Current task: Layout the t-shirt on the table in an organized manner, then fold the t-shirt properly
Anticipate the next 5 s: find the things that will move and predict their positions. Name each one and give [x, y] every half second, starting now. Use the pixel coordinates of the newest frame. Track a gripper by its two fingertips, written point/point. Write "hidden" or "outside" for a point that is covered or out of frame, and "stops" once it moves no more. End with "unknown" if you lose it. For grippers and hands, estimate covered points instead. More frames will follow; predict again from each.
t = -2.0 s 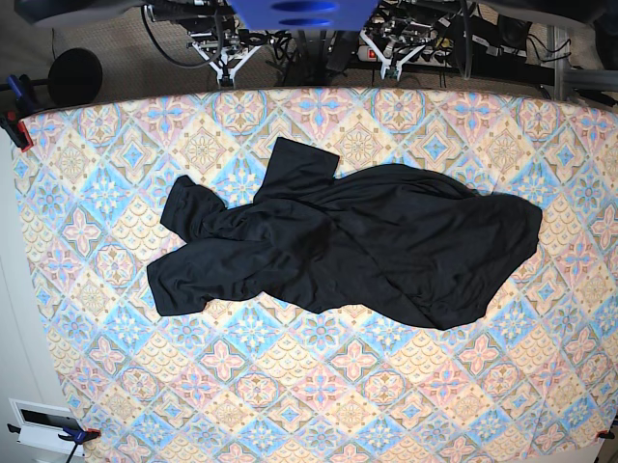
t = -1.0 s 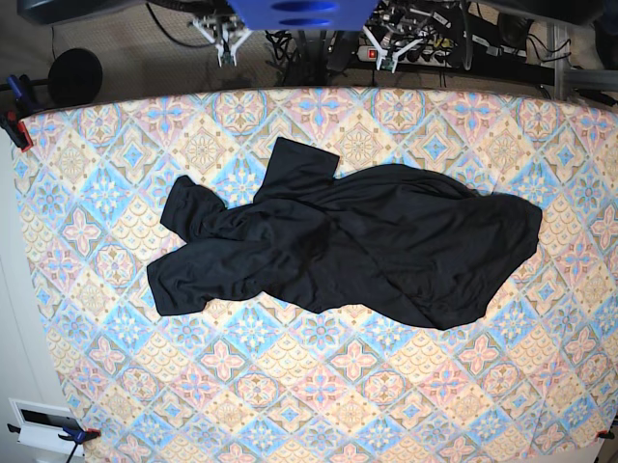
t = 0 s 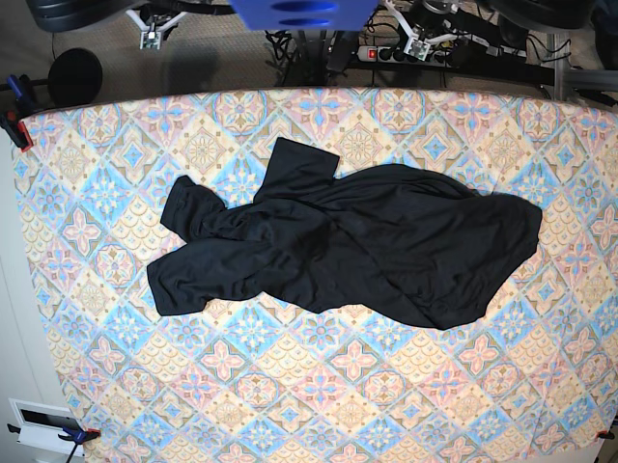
robot's left gripper: [407, 47]/[406, 47] [398, 67]/[397, 67] [379, 93]/[378, 92] [449, 153]/[448, 153] [487, 171]/[486, 171] [536, 140]/[527, 143] [529, 129]/[520, 132] [524, 127]/[515, 130] [522, 125]/[512, 129] [522, 131]/[512, 135] [517, 127]/[508, 131]
robot's right gripper: [165, 32]/[165, 32] [106, 71]/[106, 71] [180, 136]/[180, 136] [254, 182]/[254, 182] [313, 230]/[309, 233] [399, 266]/[389, 276] [403, 287]/[387, 305] [405, 268]/[389, 291] [388, 261]/[373, 282] [389, 274]/[374, 296] [392, 275]/[376, 297]

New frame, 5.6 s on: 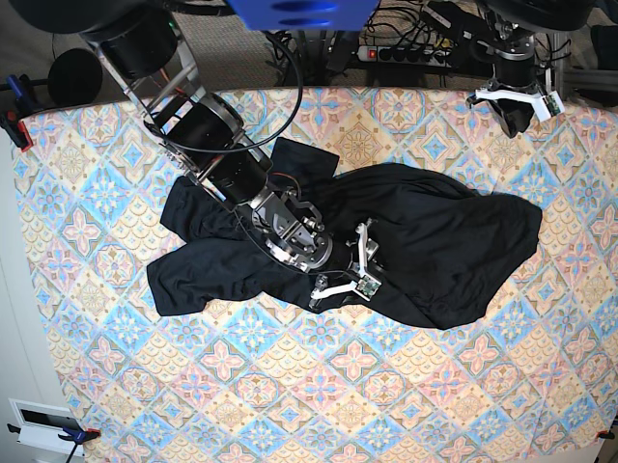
black t-shirt: [351, 241] [351, 239] [344, 219] [335, 199] [331, 191] stops
robot's right gripper: [379, 267]/[363, 287] [388, 235]/[388, 235] [367, 190]/[367, 191] [365, 153]/[365, 154] [394, 203]/[388, 215] [417, 236]/[405, 258] [393, 260]/[373, 269] [385, 260]/[365, 267] [391, 255]/[372, 260] [395, 253]/[375, 257] [397, 248]/[377, 252]

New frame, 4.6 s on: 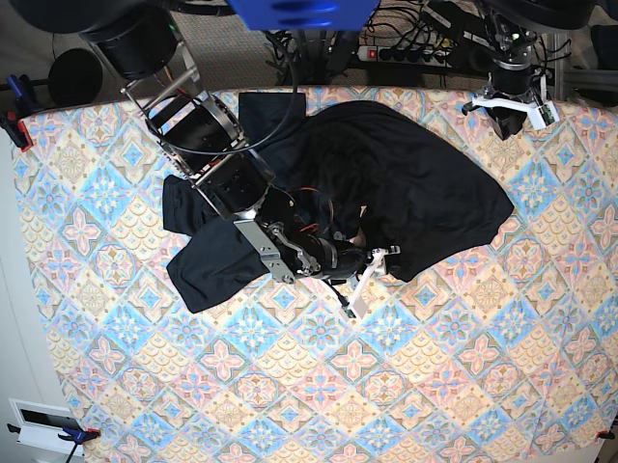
black t-shirt: [331, 191] [331, 191] [331, 191] [331, 191] [331, 191] [331, 191] [331, 191] [331, 189] [326, 184] [323, 179] [320, 176]
robot's left gripper: [508, 129]/[500, 133] [508, 129]/[500, 133] [508, 129]/[499, 133] [508, 129]/[499, 133] [508, 128]/[499, 132] [507, 128]/[498, 132] [507, 132]/[498, 136] [541, 140]/[538, 147] [560, 138]/[558, 145] [552, 166]/[549, 173] [532, 201]/[528, 208]
robot's right gripper: [395, 253]/[376, 256] [397, 247]/[378, 250] [413, 240]/[393, 244] [419, 255]/[401, 256] [416, 257]/[398, 257] [407, 251]/[388, 251] [396, 252]/[395, 252] [408, 227]/[407, 228] [408, 192]/[407, 193] [408, 160]/[407, 160] [409, 143]/[408, 144]

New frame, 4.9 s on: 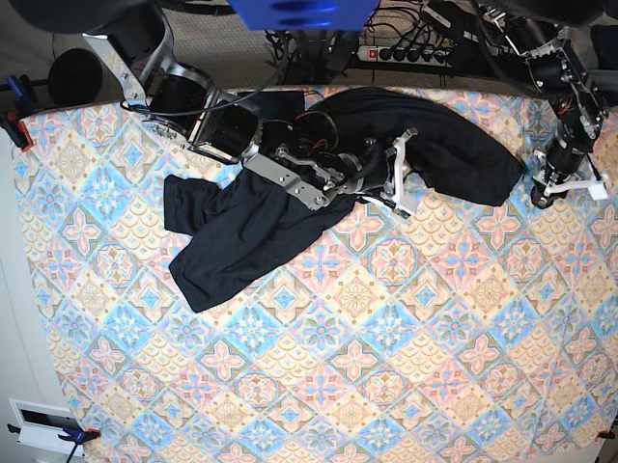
black t-shirt: [320, 176] [320, 176] [320, 176] [320, 176] [320, 176] [320, 176] [320, 176] [331, 188] [359, 218] [407, 266] [475, 304]
robot's left gripper: [539, 197]/[535, 204] [507, 198]/[491, 212] [519, 183]/[505, 193] [527, 185]/[511, 193] [496, 201]/[478, 207] [473, 189]/[454, 191] [457, 184]/[454, 184] [507, 223]/[505, 223] [550, 291]/[548, 292] [598, 381]/[595, 383] outside
robot's right gripper: [409, 144]/[408, 145] [409, 142]/[409, 142] [410, 142]/[409, 143] [410, 142]/[409, 142] [409, 146]/[409, 147] [409, 146]/[408, 147] [409, 146]/[408, 147] [386, 196]/[385, 197] [396, 313]/[395, 314] [404, 409]/[403, 410] outside

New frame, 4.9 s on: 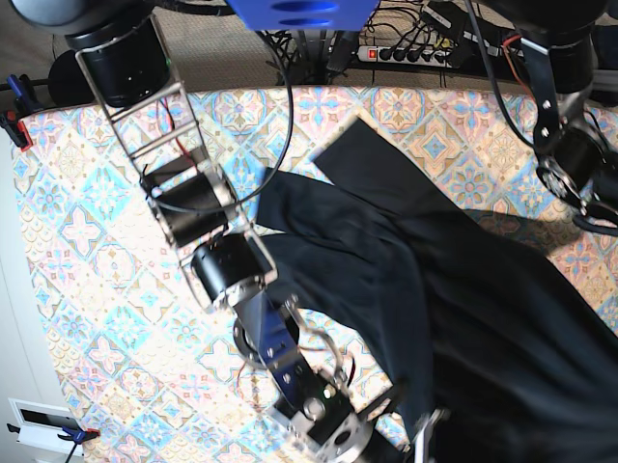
black t-shirt: [462, 307] [529, 291] [531, 293] [500, 309] [475, 309] [357, 307] [361, 298] [359, 294] stops
robot's left gripper: outside outside outside outside outside outside outside [315, 454]/[313, 451] [325, 441]/[322, 438] [328, 457]/[325, 454] [323, 458]/[320, 455]
robot's right gripper: outside outside outside [299, 456]/[294, 458] [306, 426]/[299, 429] [174, 404]/[168, 403] [170, 395]/[164, 394] [208, 337]/[203, 336] [271, 337]/[266, 337] [293, 353]/[286, 354] [331, 353]/[324, 354]

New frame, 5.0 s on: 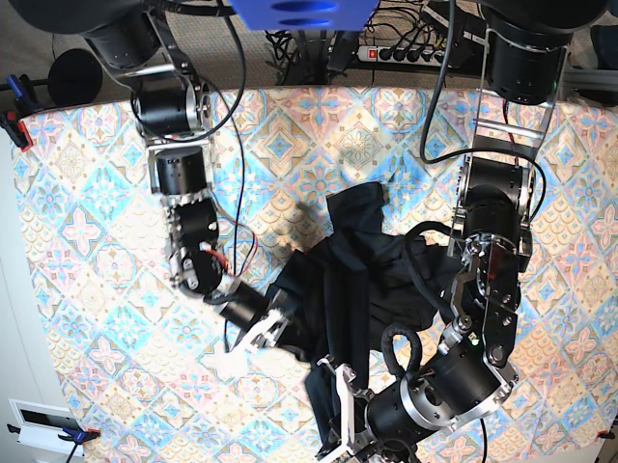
robot's left gripper: [323, 458]/[320, 455] [323, 458]/[320, 455] [325, 458]/[322, 455] [329, 461]/[326, 458] [330, 461]/[327, 458] [331, 461]/[328, 458] [331, 461]/[328, 458] [331, 461]/[328, 458] [331, 461]/[328, 458] [330, 461]/[327, 458] [294, 460]/[291, 457]
robot's right gripper: [331, 353]/[324, 354] [316, 357]/[310, 356] [290, 383]/[286, 381] [279, 397]/[276, 398] [321, 368]/[317, 370] [351, 347]/[344, 350] [341, 366]/[334, 367] [336, 385]/[336, 385] [319, 381]/[310, 378] [342, 380]/[326, 388] [364, 392]/[348, 399]

